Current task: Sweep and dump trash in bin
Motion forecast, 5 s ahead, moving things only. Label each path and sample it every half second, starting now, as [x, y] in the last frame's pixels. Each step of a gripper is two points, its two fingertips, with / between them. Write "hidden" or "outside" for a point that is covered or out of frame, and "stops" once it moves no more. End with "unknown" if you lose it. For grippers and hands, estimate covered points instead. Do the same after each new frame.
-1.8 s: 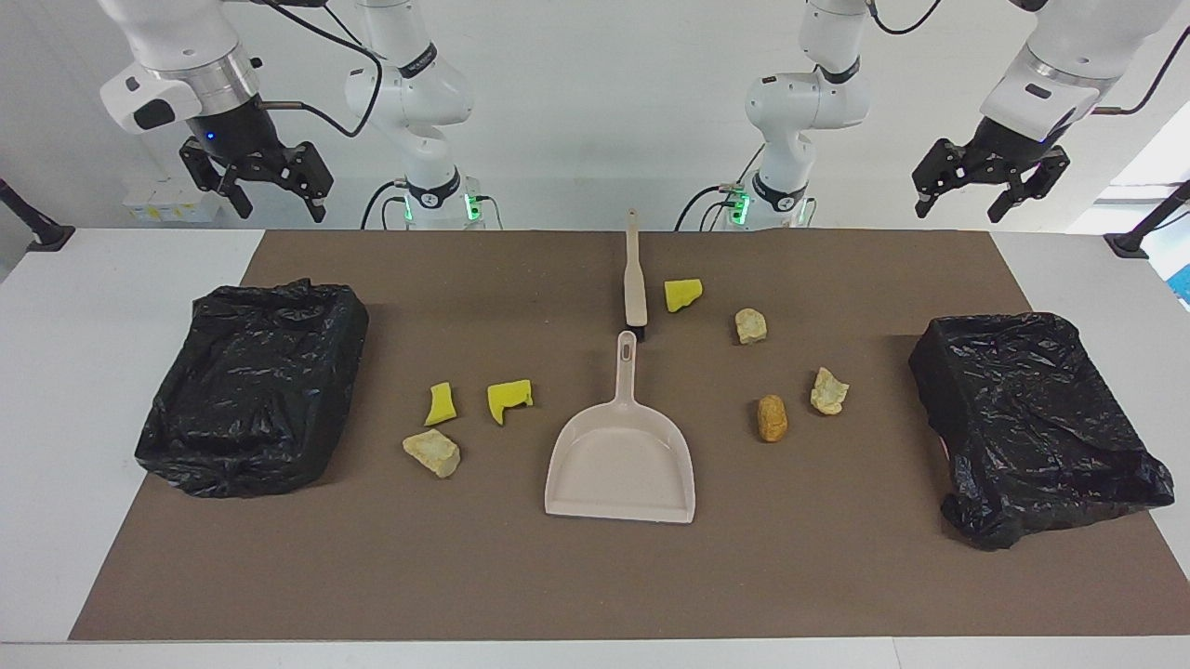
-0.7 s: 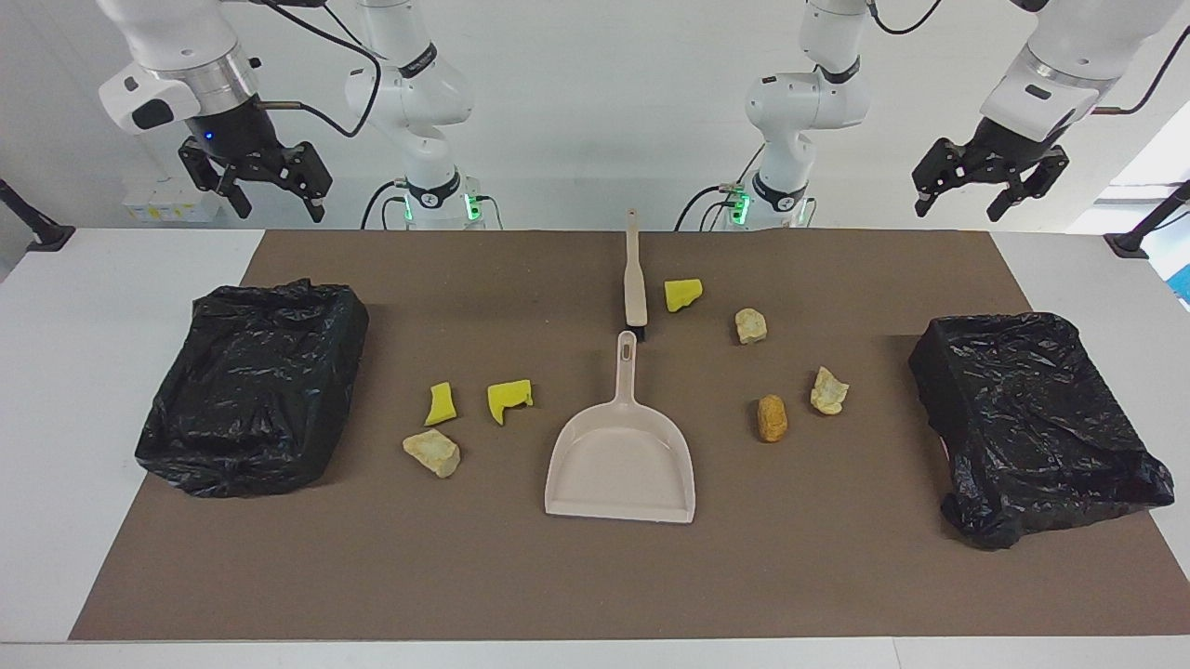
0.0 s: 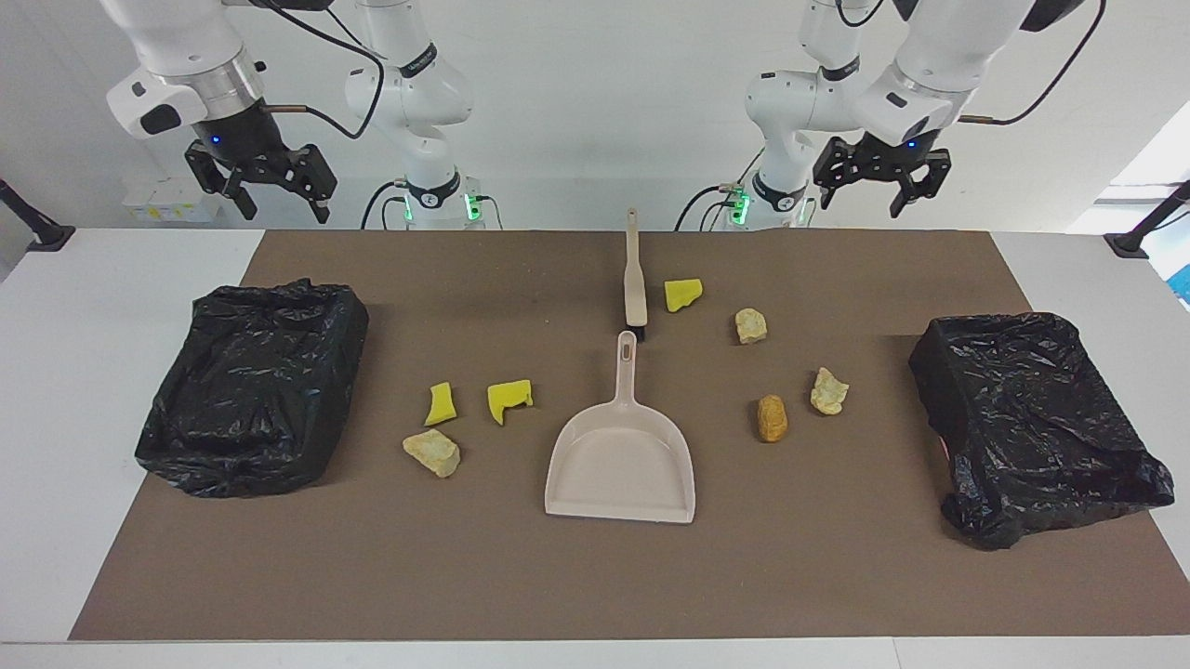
beige dustpan: [621, 446] [621, 446] [621, 446] [621, 446] [621, 446] [621, 446] [621, 446] [618, 443] [605, 430] [600, 411] [614, 372]
beige hand brush: [634, 277] [634, 277] [634, 277] [634, 277] [634, 277] hidden hidden [683, 289] [740, 305] [804, 323] [871, 343]
yellow sponge piece: [682, 294] [682, 294] [682, 294] [682, 294] [682, 294] [682, 294] [686, 294] [699, 295] [717, 302] [731, 307] [731, 307]
robot's left gripper: [824, 206]/[889, 212] [730, 217]/[787, 221] [666, 227]/[717, 231] [629, 239]/[673, 242] [615, 243]/[658, 247] [623, 249]/[647, 250] [642, 256]/[654, 256] [684, 272]/[696, 271] [738, 279]/[750, 277] [790, 281]/[803, 277] [849, 308]/[862, 305]
robot's right gripper: [254, 215]/[321, 219] [306, 248]/[373, 243] [372, 290]/[433, 287] [477, 338]/[534, 340] [584, 348]/[639, 351] [610, 364]/[662, 368] [604, 369]/[652, 373] [614, 364]/[631, 366] [590, 342]/[608, 343] [563, 322]/[581, 318] [539, 311]/[552, 300]

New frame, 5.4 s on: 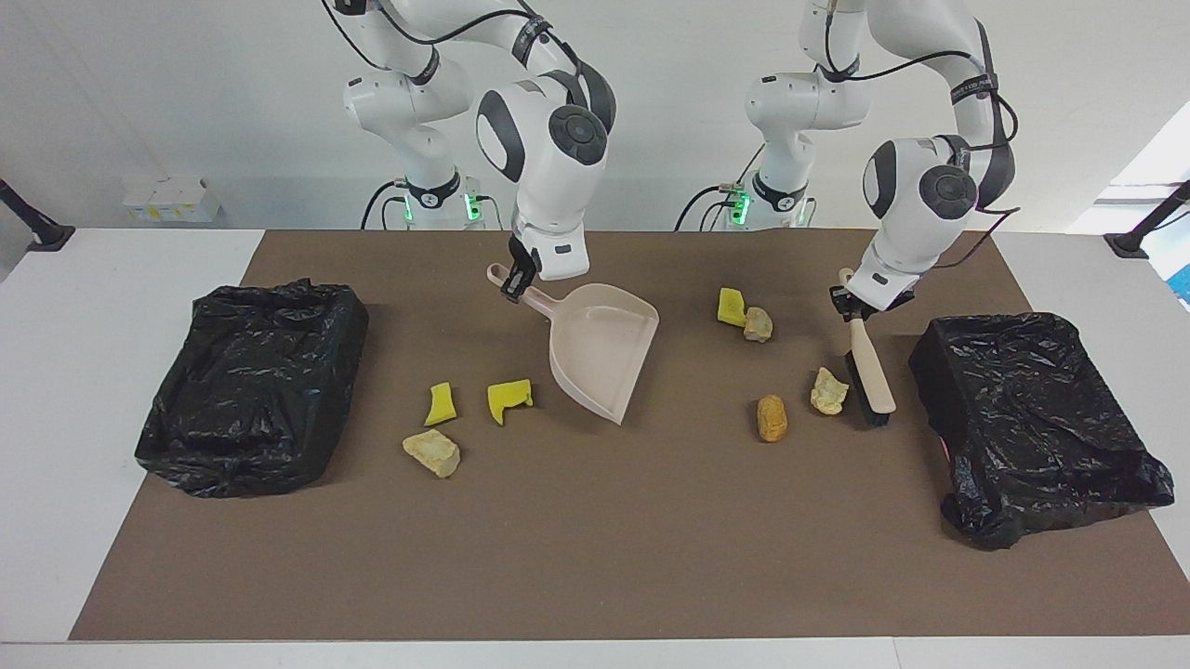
beige hand brush: [866, 355] [811, 349] [744, 329] [714, 305] [740, 288] [784, 282] [764, 288] [721, 300] [709, 301] [637, 288] [671, 286]
yellow sponge piece: [731, 307] [731, 307] [729, 304] [727, 299] [727, 299] [727, 299] [722, 301] [695, 311] [683, 314] [608, 316] [607, 318]
pale bread chunk: [757, 323] [757, 323] [755, 323] [751, 323] [751, 323] [751, 323] [745, 326] [711, 341] [698, 345] [625, 355] [622, 355]
croissant piece: [829, 390] [784, 386] [716, 370] [675, 354] [669, 351] [659, 351] [660, 351] [662, 349] [656, 350] [602, 353] [600, 353]
robot's left gripper: [848, 319]/[862, 318] [808, 310]/[821, 311] [739, 294]/[751, 297] [716, 260]/[729, 262] [732, 238]/[744, 235] [758, 244]/[769, 239] [733, 251]/[743, 246] [685, 274]/[695, 270] [644, 268]/[655, 269] [629, 253]/[640, 254] [671, 255]/[683, 255]
robot's right gripper: [515, 300]/[524, 287] [515, 316]/[519, 303] [507, 314]/[510, 300] [505, 316]/[508, 303] [510, 320]/[513, 308] [511, 320]/[513, 307] [515, 318]/[518, 306] [516, 318]/[519, 305] [529, 323]/[532, 310] stops

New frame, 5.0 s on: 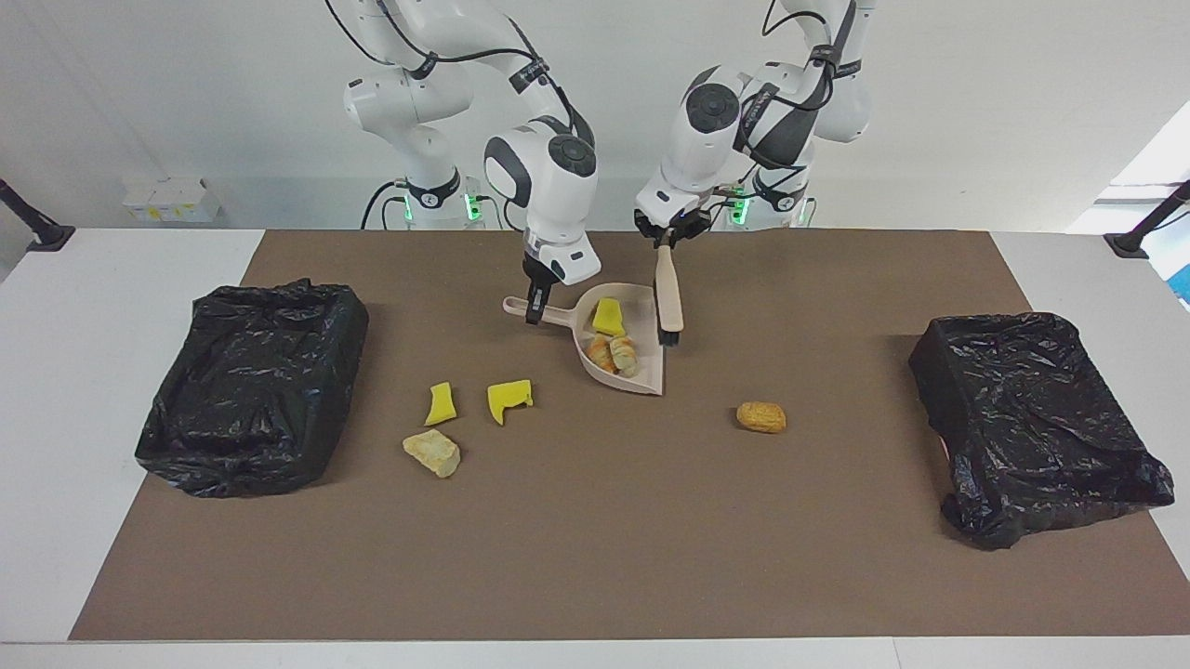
beige dustpan: [608, 334] [597, 333] [590, 331] [580, 329] [580, 329] [581, 332] [585, 338] [585, 345] [572, 346] [490, 324] [369, 306]
beige hand brush: [667, 284] [724, 315] [764, 347] [822, 400] [787, 384] [683, 332] [668, 312] [672, 300] [681, 293] [653, 276] [630, 262]
yellow sponge piece: [608, 318] [599, 316] [591, 315] [580, 312] [580, 313] [582, 316] [585, 321] [585, 329] [573, 330] [493, 306] [375, 287]
pale bread chunk: [623, 355] [612, 355] [605, 354] [595, 351] [595, 352] [597, 354] [602, 360] [602, 367] [589, 369] [512, 348] [391, 331]
croissant piece: [601, 353] [590, 351] [583, 350] [575, 347] [575, 348] [576, 350] [579, 357] [578, 365] [567, 367] [488, 350] [365, 334]
golden-brown bread roll: [761, 416] [761, 416] [761, 416] [761, 416] [739, 406] [648, 358] [629, 342] [622, 344] [611, 345] [533, 319] [416, 299]
robot's left gripper: [666, 252]/[678, 252] [761, 305]/[774, 304] [821, 347]/[835, 349] [815, 355]/[828, 358] [751, 325]/[764, 330] [691, 286]/[703, 291] [662, 268]/[674, 272] [668, 261]/[680, 261] [662, 252]/[675, 250] [631, 245]/[642, 243] [612, 229]/[623, 228]
robot's right gripper: [531, 322]/[534, 310] [511, 315]/[513, 303] [505, 314]/[508, 302] [505, 316]/[508, 304] [506, 317]/[509, 305] [506, 321]/[508, 309] [509, 334]/[512, 322] [513, 339]/[516, 327] [482, 334]/[485, 321] [402, 324]/[405, 309] [285, 317]/[287, 300]

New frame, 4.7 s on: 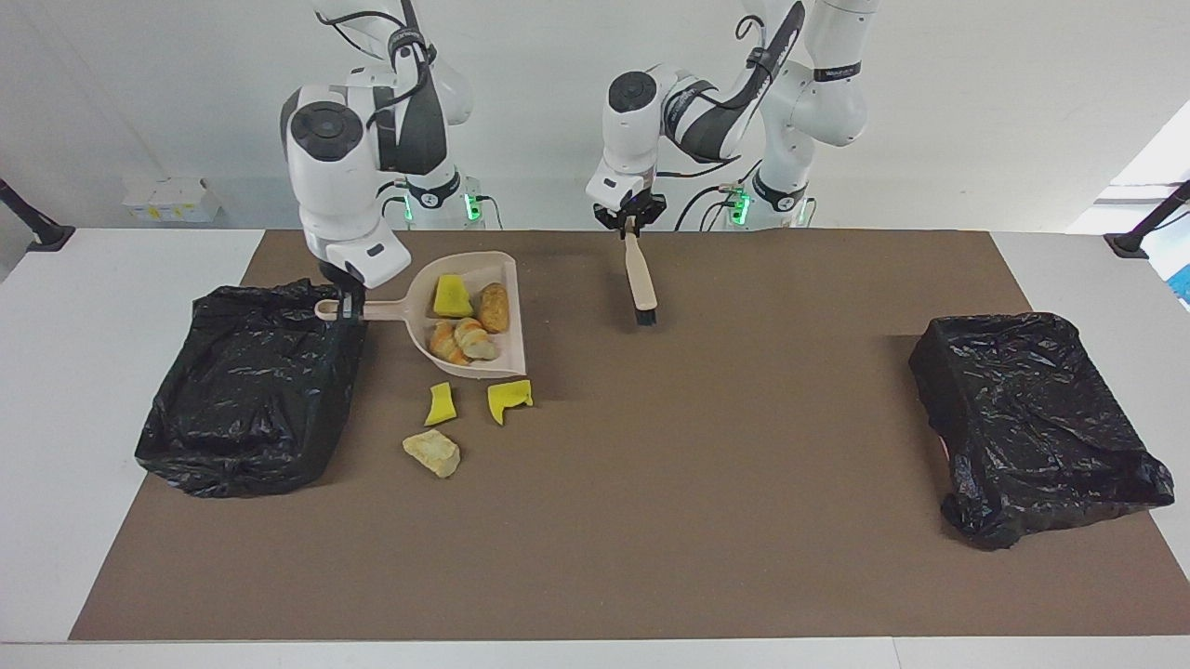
beige dustpan: [448, 314] [325, 301] [227, 299] [186, 309] [175, 312] [161, 311] [149, 312] [141, 309] stops
beige hand brush: [638, 268] [625, 259] [620, 255] stops
yellow sponge piece: [452, 295] [332, 283] [235, 279] [196, 285] [193, 292] [193, 299] stops
pale bread chunk: [474, 338] [346, 327] [240, 326] [184, 335] [173, 344] [189, 387] [189, 415] [186, 408] stops
croissant piece: [448, 342] [320, 329] [213, 325] [160, 329] [151, 332] [158, 344] [164, 357] [216, 381] [257, 398] stops
golden-brown bread roll: [495, 307] [373, 295] [276, 297] [229, 315] [223, 329] [269, 357] [294, 372] stops
robot's left gripper: [622, 238]/[634, 236] [609, 226]/[621, 225] [606, 222]/[617, 221] [606, 225]/[617, 224] [607, 239]/[639, 239] [638, 280]/[684, 279] [717, 295]/[772, 296] [811, 269]/[876, 272] [895, 244]/[963, 243] stops
robot's right gripper: [366, 324]/[367, 308] [236, 308]/[241, 291] [112, 288]/[120, 272] [64, 258]/[78, 242] [76, 251]/[94, 238] [43, 233]/[63, 220] [10, 240]/[30, 225] outside/[12, 223] outside/[7, 234] stops

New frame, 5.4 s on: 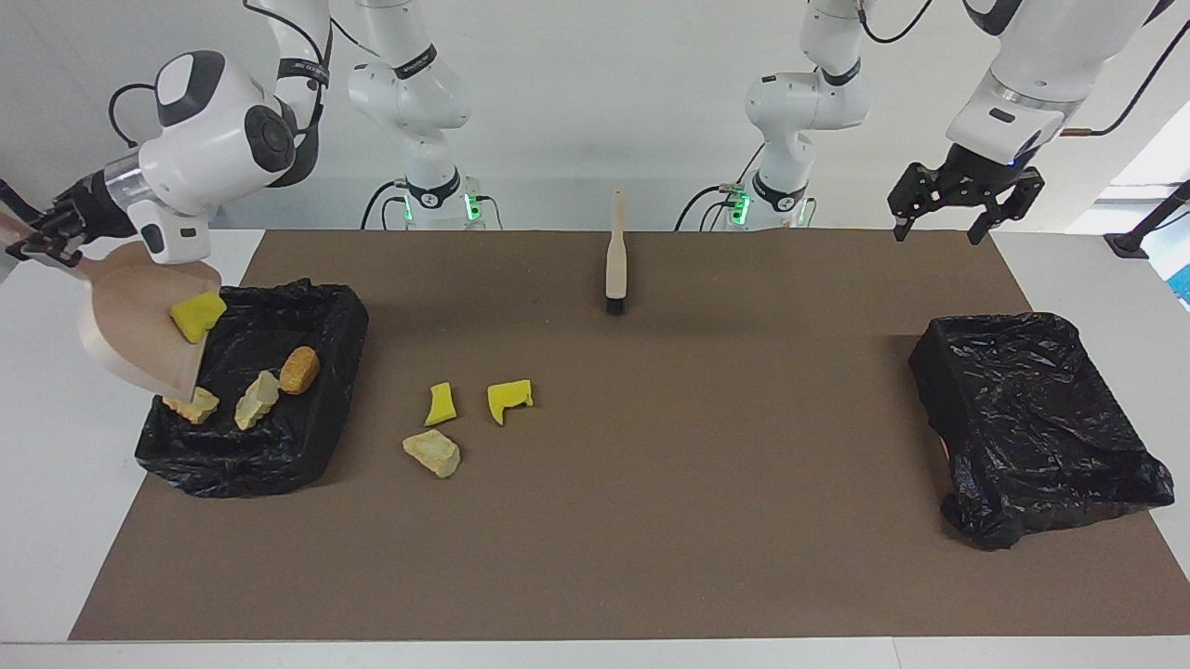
beige dustpan: [136, 308] [132, 318] [159, 334] [193, 338] [276, 355] [370, 380] [523, 423] [592, 455] [618, 480] stops
yellow sponge piece: [197, 314] [219, 347] [237, 365] hidden hidden [238, 374] stops
robot's left gripper: [903, 236]/[973, 238] [907, 236]/[976, 237] [912, 236]/[981, 236] [917, 236]/[985, 236] [919, 236]/[987, 236] [917, 236]/[986, 236] [917, 236]/[985, 236] [910, 234]/[977, 234] [908, 229]/[974, 230] [905, 244]/[972, 245] [807, 302]/[872, 313]
robot's right gripper: [24, 260]/[33, 242] [4, 244]/[16, 227] [39, 268]/[54, 253] [101, 283]/[119, 270] [231, 301]/[249, 290] [387, 325]/[406, 317] [512, 343]/[530, 339] [592, 383]/[610, 383] [594, 400]/[634, 398] [580, 367]/[633, 364] [590, 305]/[640, 301]

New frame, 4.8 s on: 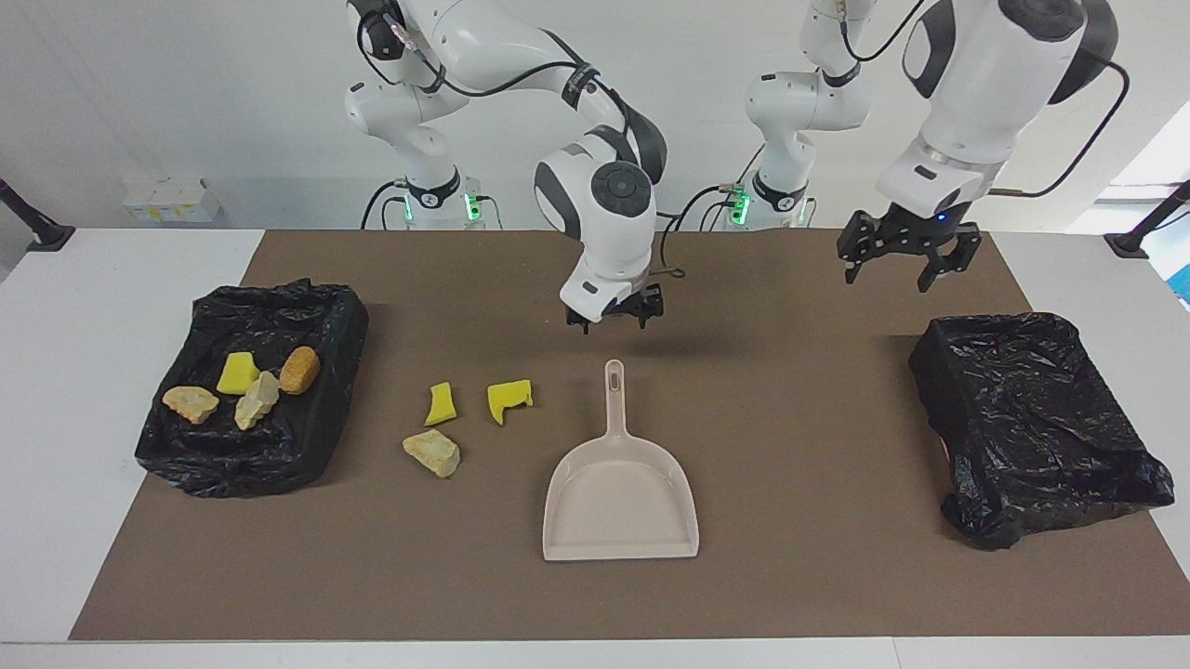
beige dustpan: [619, 481] [619, 481] [619, 481] [619, 481] [619, 481] [617, 481] [621, 473] [631, 452] [641, 425] [647, 408] [643, 403]
beige hand brush: hidden [615, 256] [615, 256] hidden hidden hidden hidden [573, 270] [500, 307] [445, 337] [411, 372]
robot's left gripper: [847, 283]/[914, 290] [739, 328]/[800, 341] [642, 364]/[697, 372] [595, 395]/[648, 397] [604, 410]/[632, 411] [610, 409]/[628, 410] [649, 379]/[667, 385] [688, 364]/[703, 374] [701, 355]/[713, 367] [701, 345]/[712, 357] [699, 345]/[708, 358]
robot's right gripper: [587, 330]/[638, 325] [590, 260]/[637, 256] [589, 212]/[631, 212] [592, 217]/[626, 217] [595, 224]/[622, 225] [600, 224]/[625, 224] [603, 221]/[615, 222] [572, 216]/[584, 218] [507, 250]/[520, 252] [433, 302]/[448, 302] [362, 362]/[377, 361]

